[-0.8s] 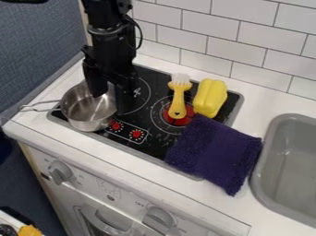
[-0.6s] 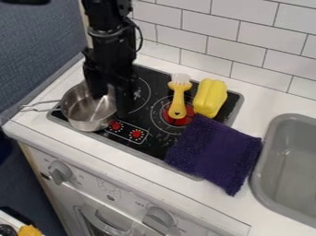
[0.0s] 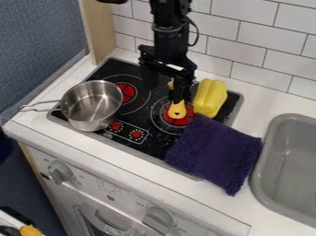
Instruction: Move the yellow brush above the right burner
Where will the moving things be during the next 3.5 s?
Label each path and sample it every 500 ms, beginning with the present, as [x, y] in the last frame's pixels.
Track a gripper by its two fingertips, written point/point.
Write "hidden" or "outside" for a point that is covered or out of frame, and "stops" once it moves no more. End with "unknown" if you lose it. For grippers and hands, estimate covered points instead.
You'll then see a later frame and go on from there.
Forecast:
yellow brush: [179, 95] [178, 95] [173, 92] [169, 89] [163, 89] [131, 49] [126, 60] [122, 68]
black robot gripper: [151, 89]/[177, 102] [153, 89]/[180, 100] [156, 93]/[177, 101] [158, 95]/[174, 102] [154, 94]/[167, 100] [121, 54]/[135, 60] [116, 63]/[135, 68] [113, 69]/[134, 75]

